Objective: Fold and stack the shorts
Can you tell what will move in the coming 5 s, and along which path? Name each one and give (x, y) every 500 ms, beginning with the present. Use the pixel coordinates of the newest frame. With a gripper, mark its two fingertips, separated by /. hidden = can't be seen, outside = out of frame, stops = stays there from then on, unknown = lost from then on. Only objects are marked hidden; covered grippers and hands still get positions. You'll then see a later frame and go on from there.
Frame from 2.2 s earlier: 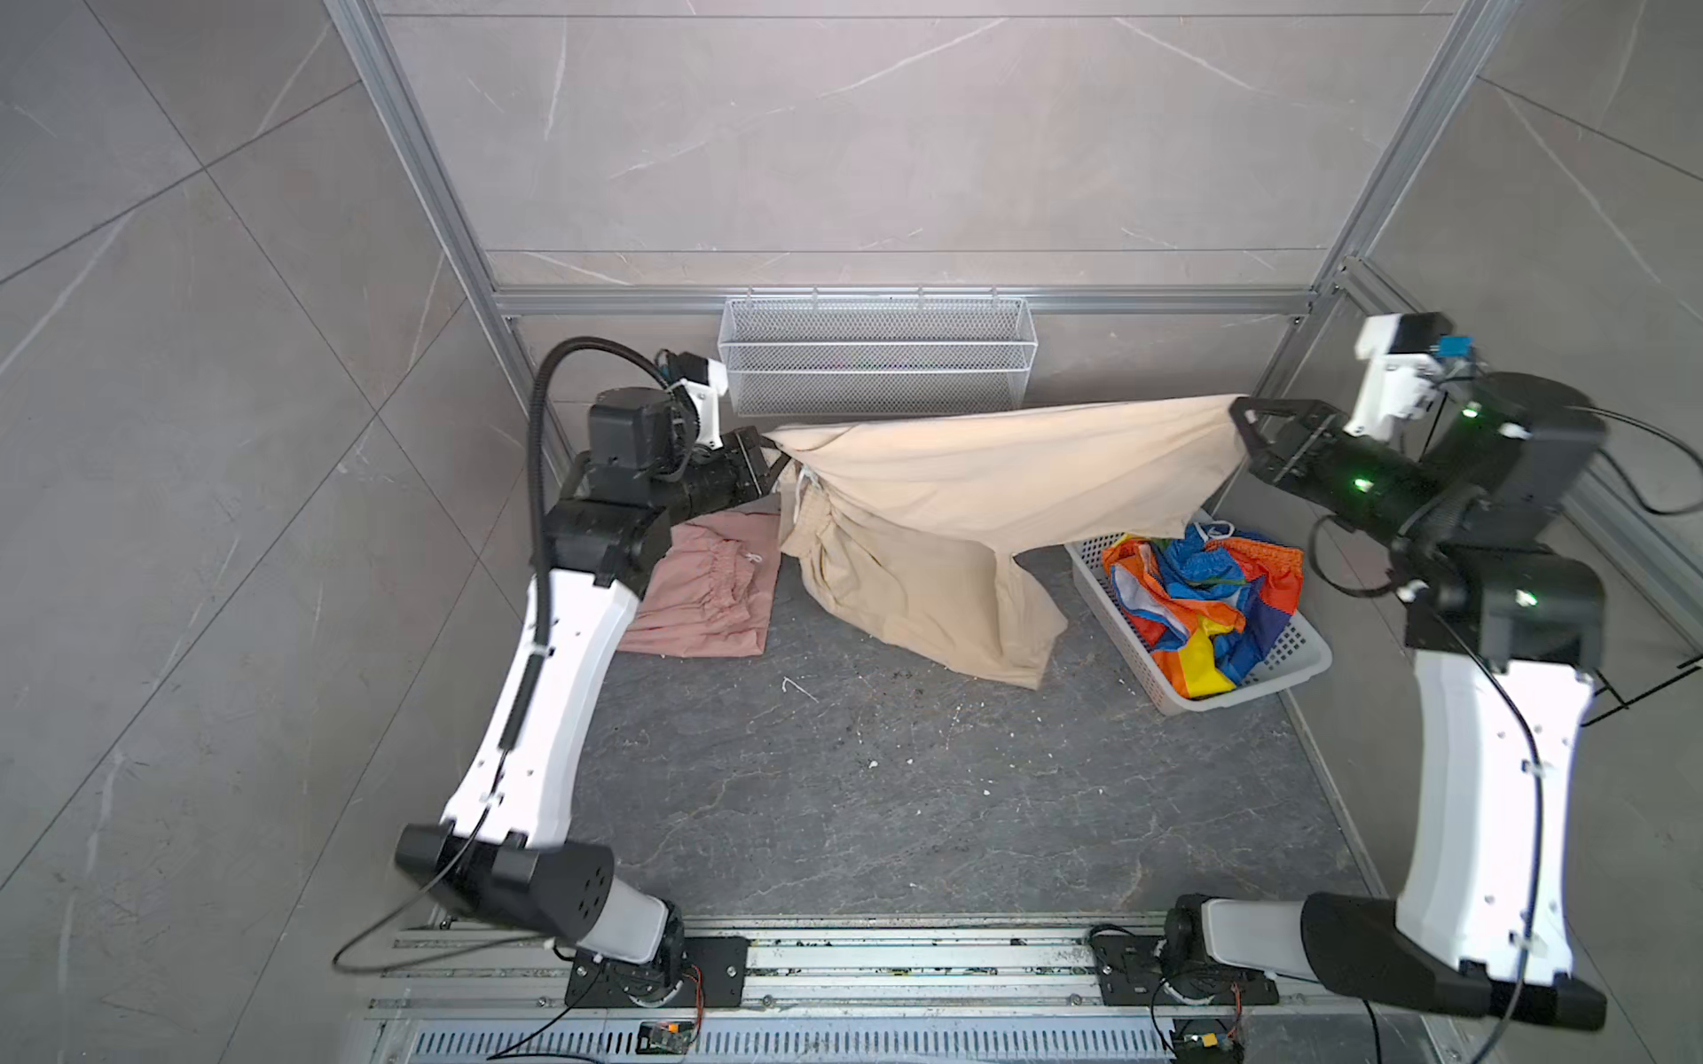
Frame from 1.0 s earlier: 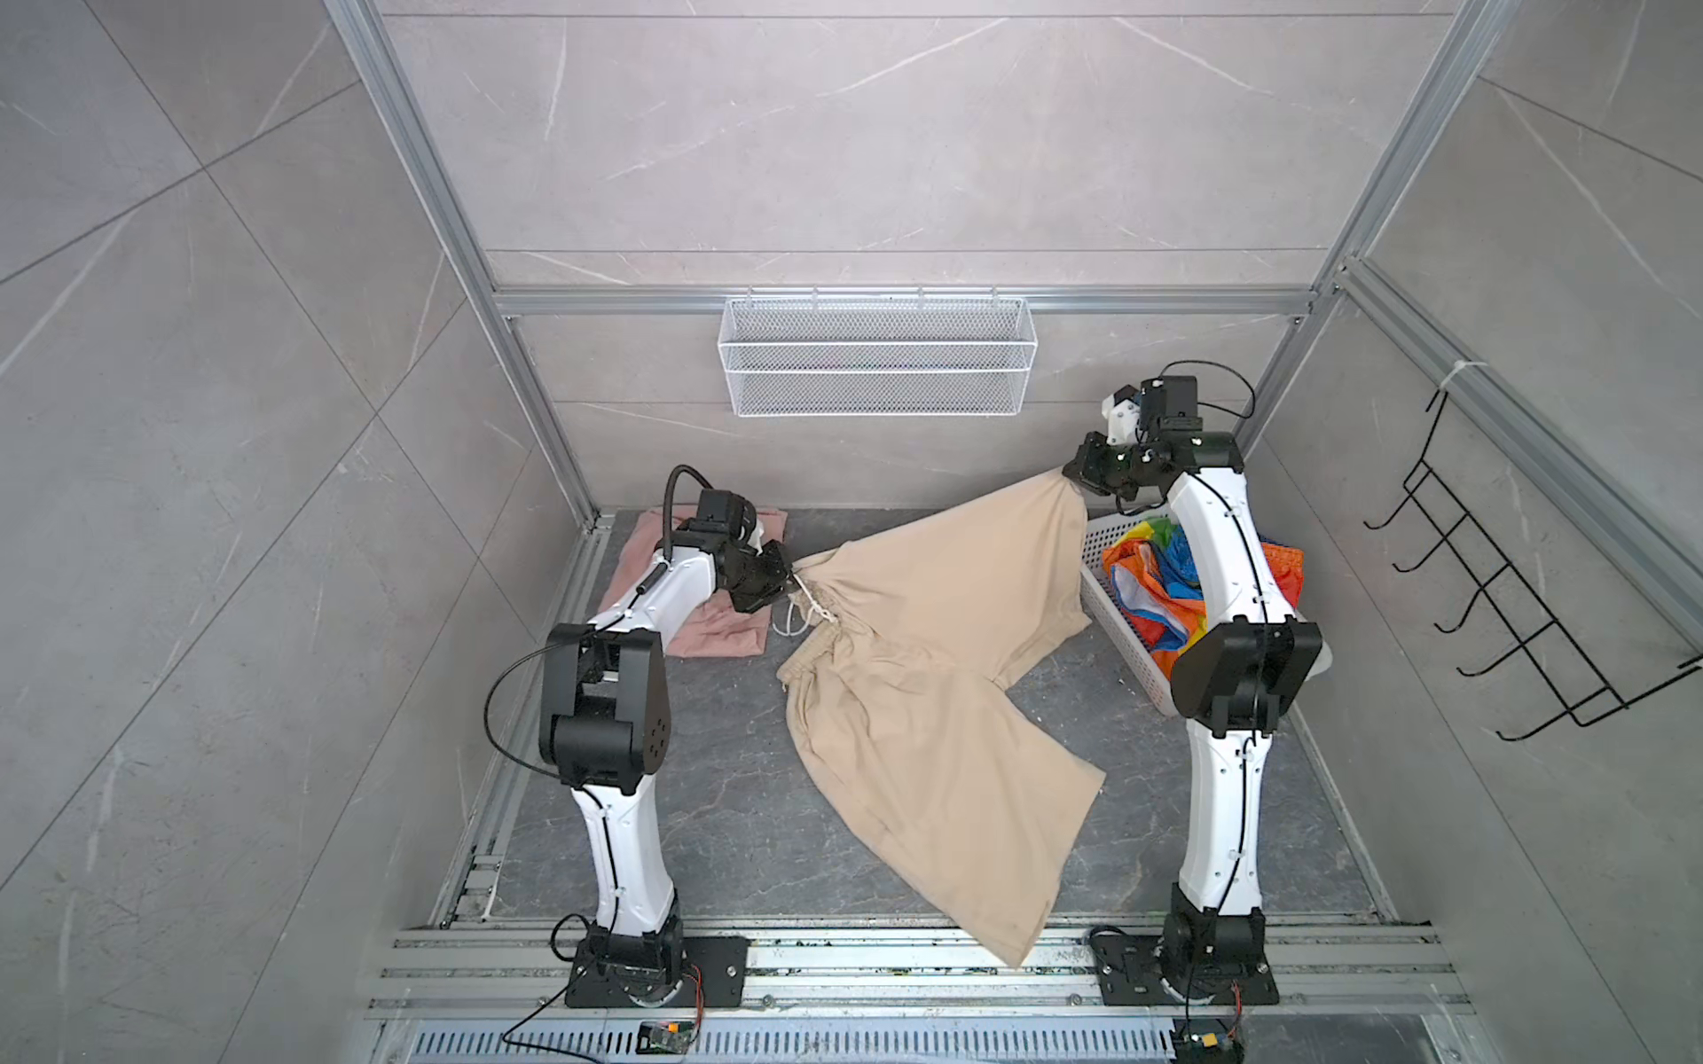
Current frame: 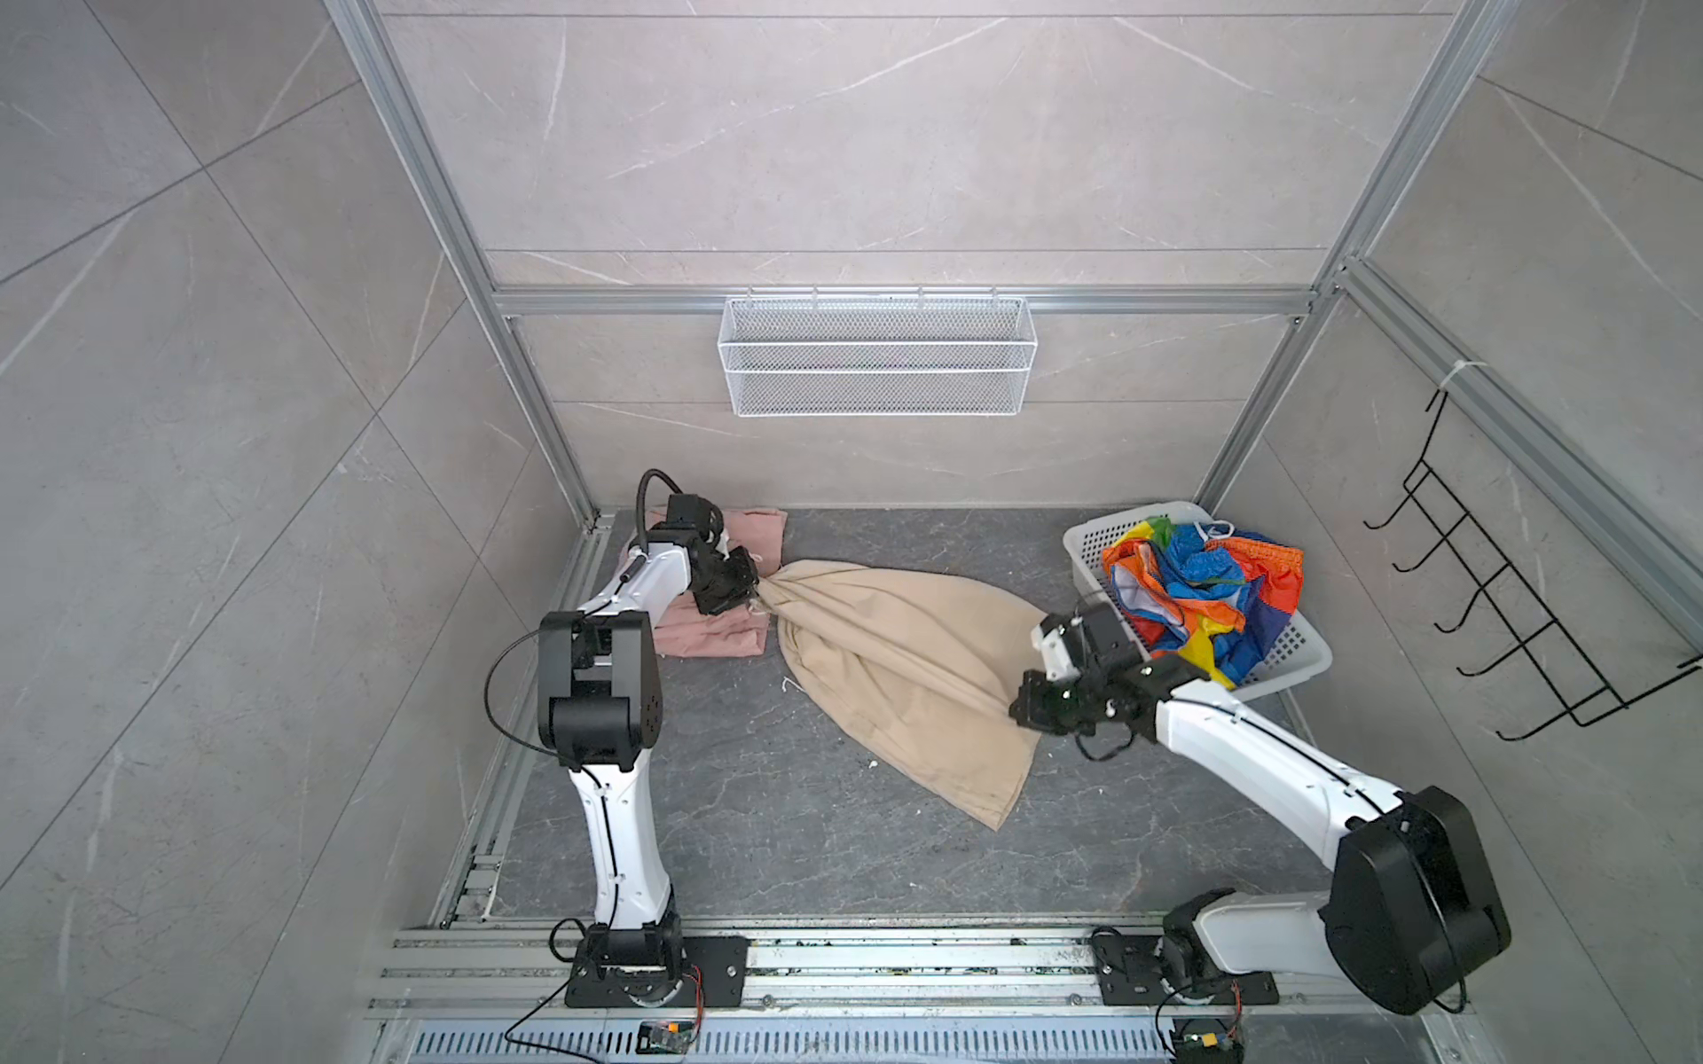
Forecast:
robot's left gripper: (753, 593)/(757, 591) (715, 615)/(761, 583) (787, 591)/(826, 554) (809, 619)/(845, 582) (822, 647)/(858, 608) (824, 567)/(858, 530) (808, 591)/(840, 554) (821, 572)/(860, 537) (832, 656)/(870, 620) (815, 681)/(855, 644) (742, 662)/(789, 627)
robot's right gripper: (1013, 711)/(1015, 712) (994, 773)/(997, 774) (1024, 683)/(1027, 684) (1007, 788)/(1010, 788) (1042, 697)/(1045, 698) (1057, 783)/(1060, 784) (1046, 792)/(1065, 795) (995, 684)/(1060, 699) (1019, 686)/(1075, 713) (1022, 666)/(1077, 690) (975, 699)/(1031, 711)

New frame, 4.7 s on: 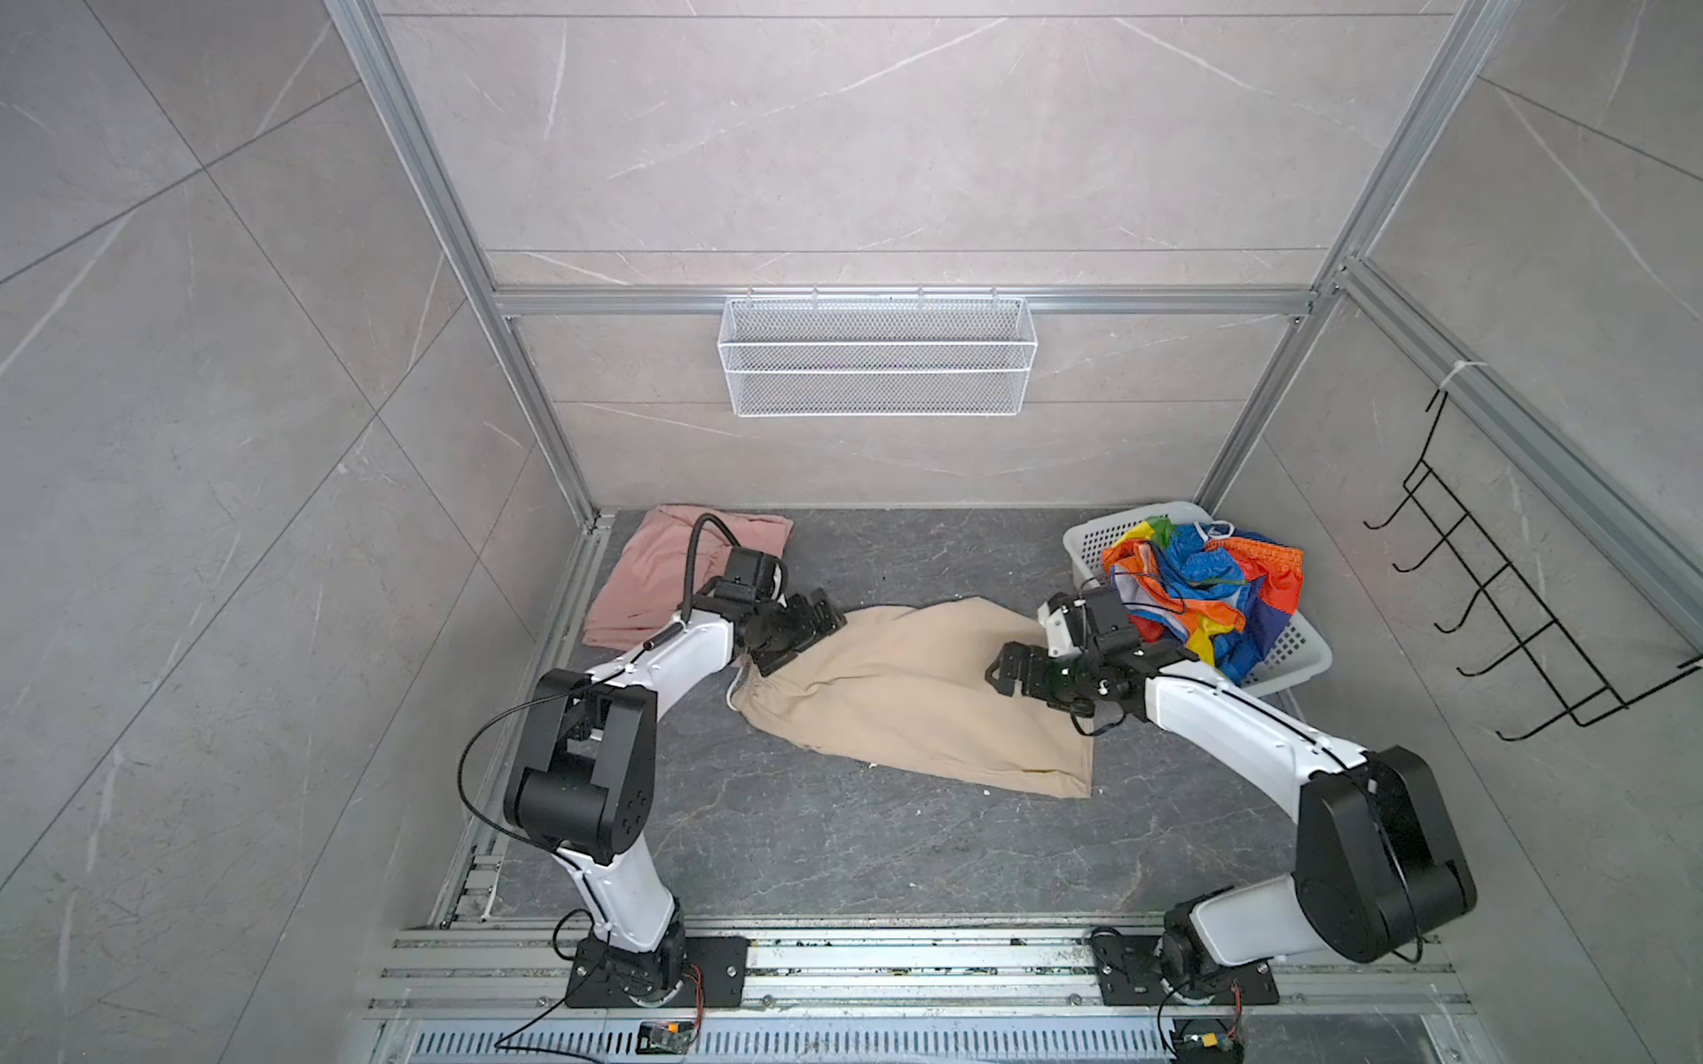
beige drawstring shorts: (923, 694) (923, 694) (937, 694) (950, 694) (930, 692) (904, 687) (893, 688) (890, 692) (888, 685) stops
robot's left gripper: (795, 653)/(841, 622) (744, 671)/(789, 642) (775, 666)/(808, 649) (802, 658)/(803, 657) (779, 648)/(780, 648) (754, 620)/(756, 619) (771, 594)/(773, 594) (761, 618)/(763, 619) stops
robot's right gripper: (988, 676)/(1043, 692) (977, 702)/(1033, 713) (1005, 707)/(1060, 725) (1009, 702)/(1063, 722) (1005, 689)/(1058, 711) (986, 676)/(1038, 699) (900, 626)/(944, 653) (840, 590)/(873, 625) (849, 588)/(891, 618) (816, 717)/(865, 740) (827, 721)/(877, 742)

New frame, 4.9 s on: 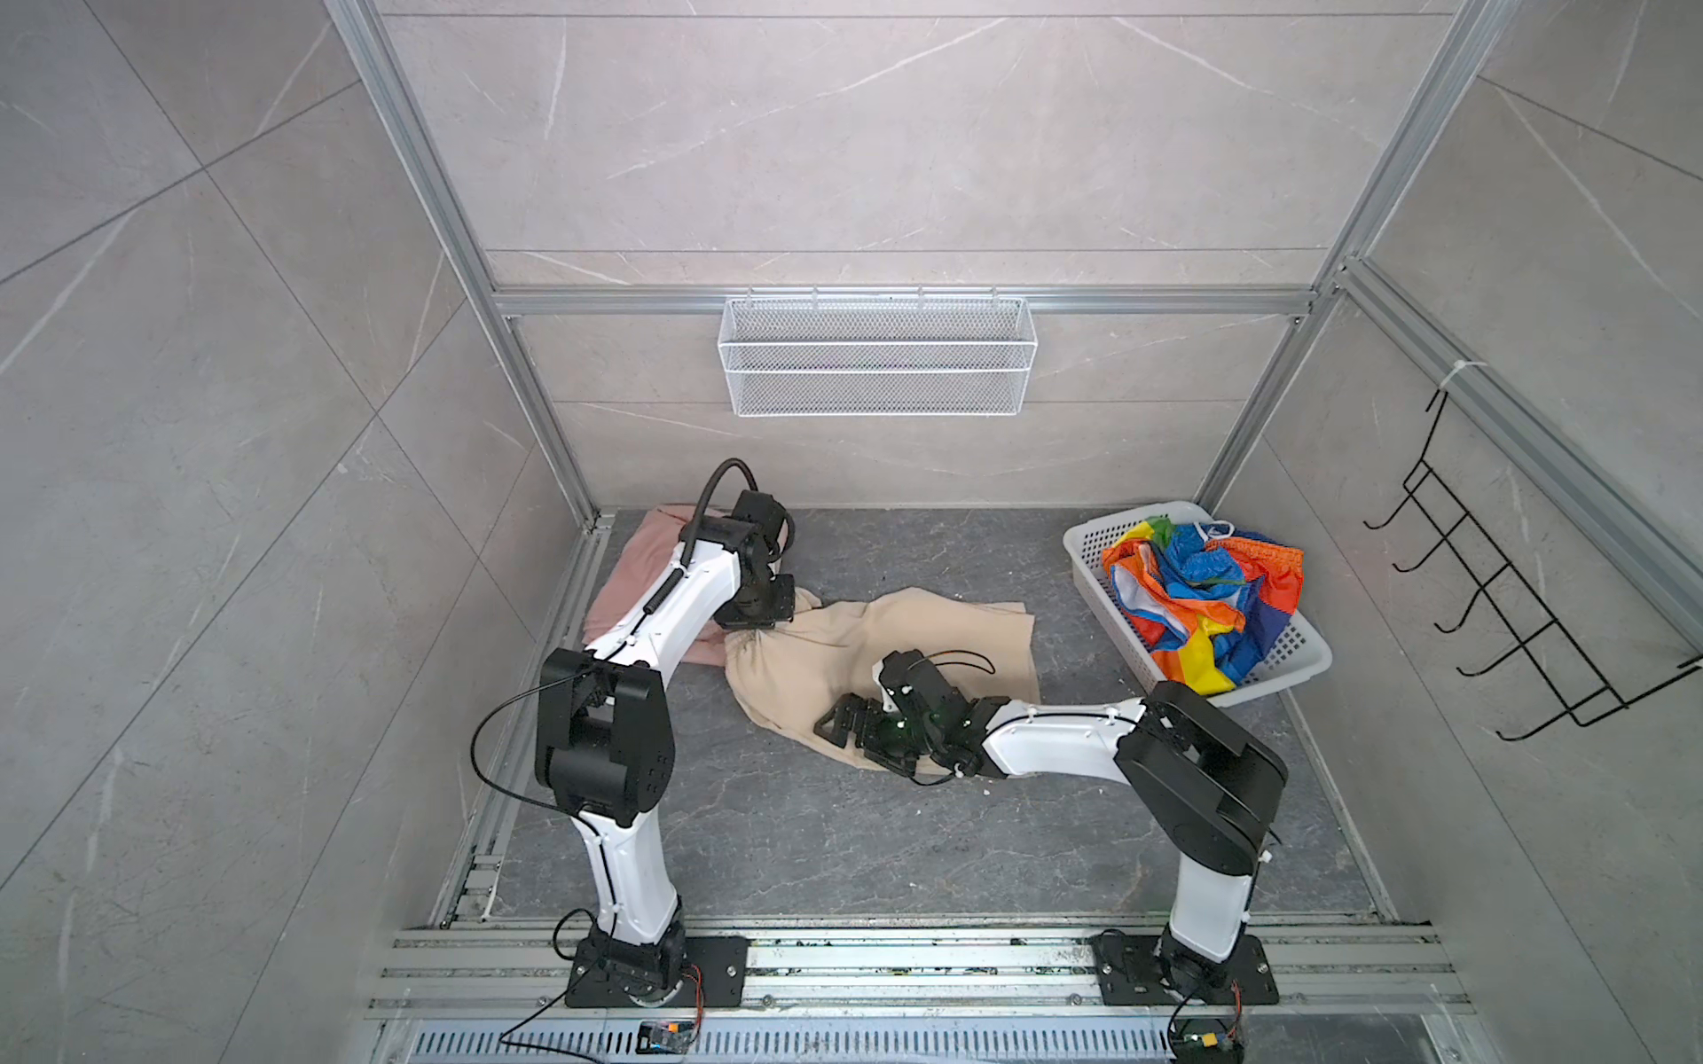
beige drawstring shorts: (881, 681) (860, 677) (864, 682) (891, 694) (894, 700) (905, 692) (908, 693) (922, 698) (928, 706) (933, 714) (938, 715)
robot's left gripper: (766, 623)/(768, 623) (746, 607)/(748, 607) (762, 595)/(764, 595) (869, 614)/(872, 615) (920, 631)/(941, 631) (820, 556)/(875, 537) (834, 658)/(872, 620) (862, 685)/(897, 646) (850, 628)/(887, 594) (860, 725)/(895, 685) (857, 722)/(894, 685)
robot's right gripper: (816, 728)/(864, 751) (930, 664)/(986, 682) (933, 705)/(992, 714) (916, 695)/(971, 705) (933, 711)/(986, 725) (951, 664)/(1007, 681) (905, 692)/(951, 694) (970, 752)/(993, 753) (936, 646)/(991, 654) (955, 674)/(958, 674) (957, 651)/(1007, 656)

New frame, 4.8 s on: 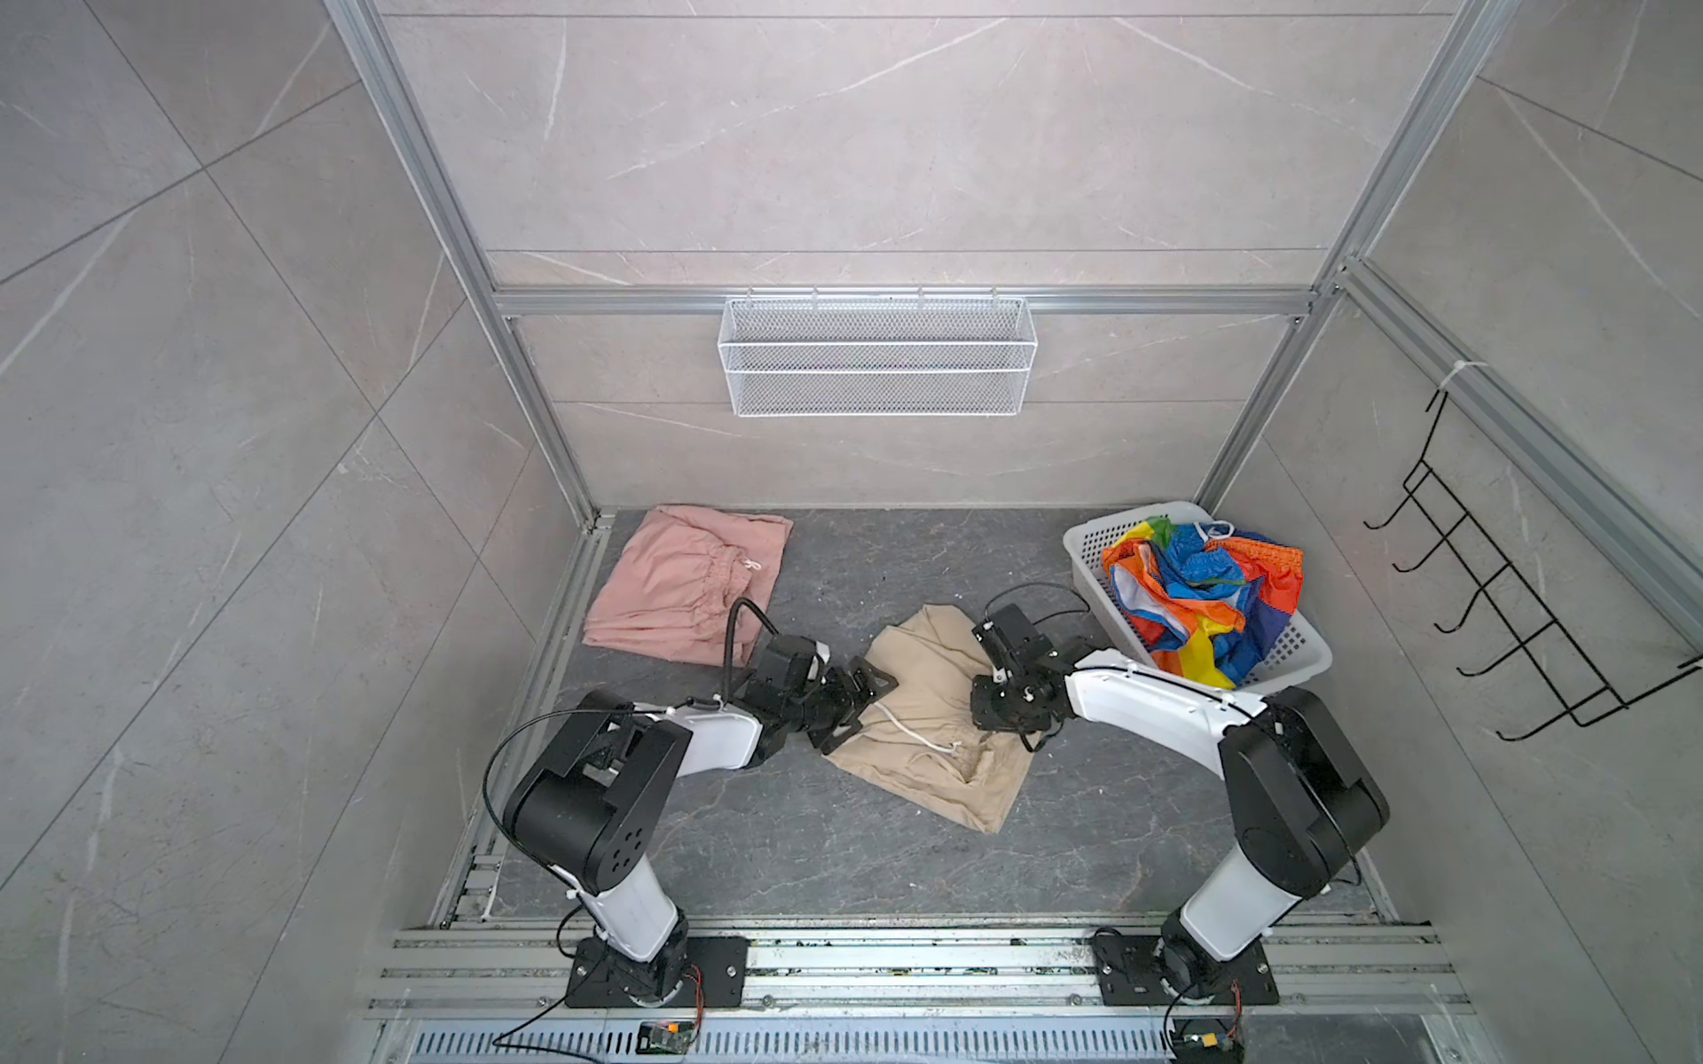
beige drawstring shorts: (937, 718) (940, 711) (942, 703) (944, 699) (941, 709) (939, 718) (936, 726) (935, 726) (936, 720) (947, 691) (956, 668)
robot's left gripper: (859, 722)/(893, 683) (844, 725)/(886, 692) (842, 726)/(885, 696) (841, 722)/(883, 695) (827, 729)/(874, 704) (815, 715)/(865, 689) (821, 723)/(867, 694) (822, 722)/(868, 693) (831, 719)/(874, 688) (817, 650)/(862, 623) (837, 649)/(881, 624)
robot's right gripper: (977, 714)/(998, 716) (913, 596)/(956, 602) (899, 627)/(906, 629) (919, 588)/(923, 589) (954, 563)/(977, 567) (902, 636)/(942, 637) (929, 692)/(972, 690) (936, 670)/(987, 674) (943, 751)/(997, 753) (973, 664)/(1038, 655) (1011, 707)/(1078, 710)

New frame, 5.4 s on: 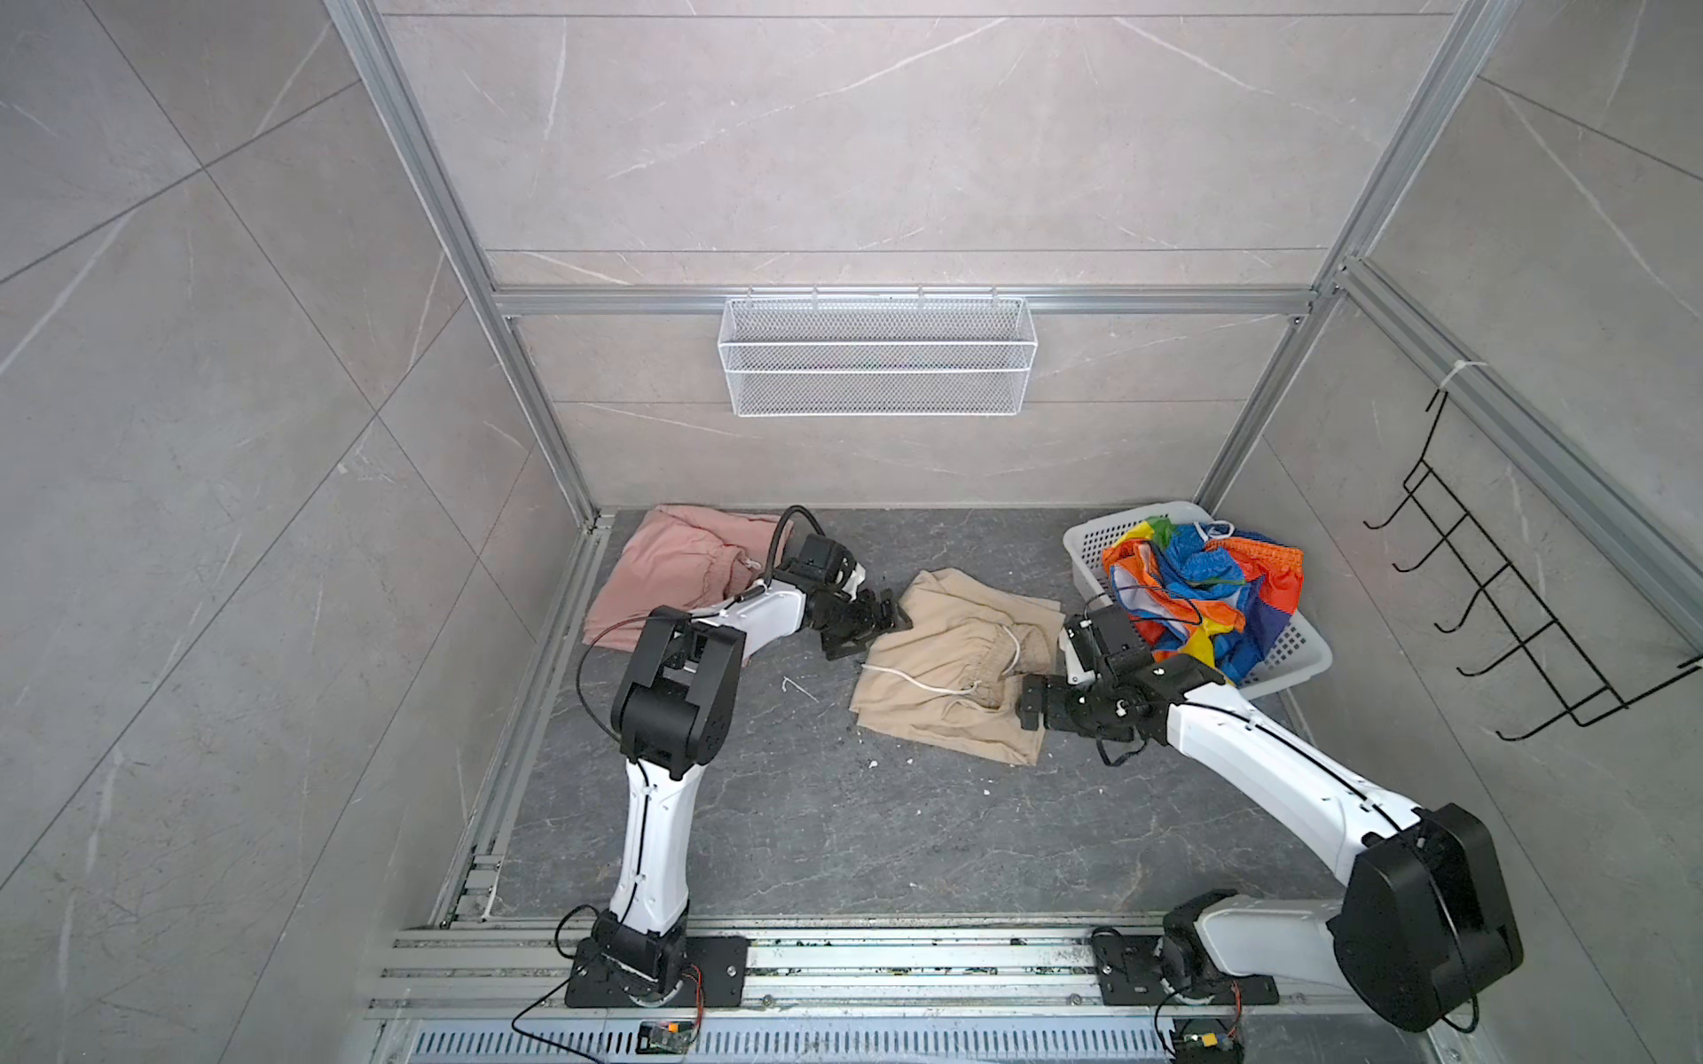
beige drawstring shorts: (958, 668) (968, 673) (895, 647) (806, 622) (760, 600) (716, 573) (690, 566) (686, 578) stops
robot's left gripper: (867, 647)/(911, 626) (898, 657)/(908, 654) (838, 599)/(839, 599) (757, 562)/(758, 562) (718, 520)/(720, 521) (688, 500)/(690, 501) (631, 523)/(632, 523) (641, 545)/(642, 545) (606, 536)/(667, 529) (692, 582)/(728, 544) (723, 546)/(765, 514)
robot's right gripper: (1018, 709)/(1084, 718) (1013, 701)/(1077, 712) (997, 695)/(1057, 709) (943, 681)/(1002, 689) (928, 678)/(984, 686) (924, 677)/(980, 685) (915, 674)/(970, 683) (905, 689)/(959, 698) (906, 692)/(960, 701) (924, 682)/(980, 691) (1025, 620)/(1084, 646)

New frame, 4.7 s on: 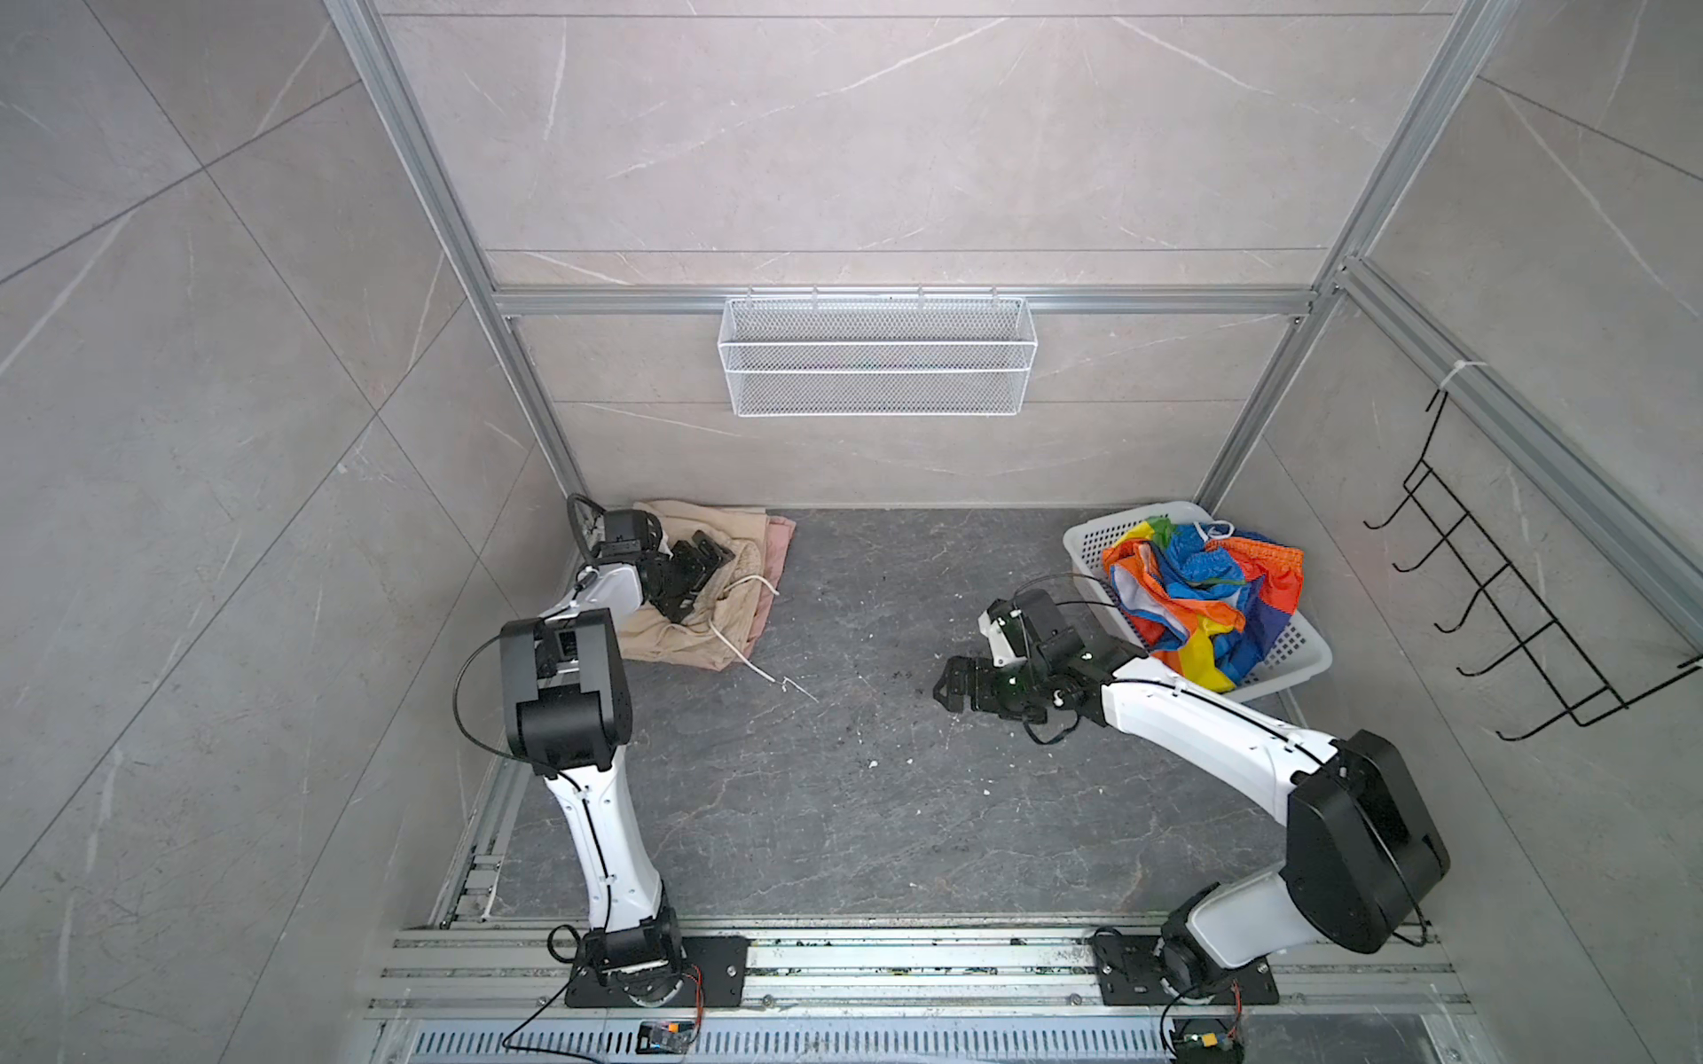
rainbow striped shorts: (1197, 601) (1197, 602) (1196, 603) (1195, 604) (1245, 418) (1038, 641) (1038, 638) (1038, 636) (996, 662) (974, 676) (979, 677)
robot's left gripper: (705, 598)/(735, 556) (795, 512)/(855, 506) (931, 573)/(978, 620) (930, 581)/(979, 626) (810, 542)/(876, 548) (792, 594)/(845, 571) (871, 639)/(924, 622) (894, 642)/(948, 627) (844, 587)/(895, 566) (788, 596)/(833, 565) (922, 650)/(972, 632)
robot's right gripper: (936, 693)/(994, 702) (1090, 587)/(1147, 626) (1154, 600)/(1201, 647) (1176, 608)/(1179, 610) (1094, 425)/(1096, 426) (932, 630)/(986, 644) (1028, 661)/(1092, 682) (1056, 669)/(1058, 670) (979, 504)/(982, 505) (918, 676)/(979, 682) (1038, 702)/(1102, 726)

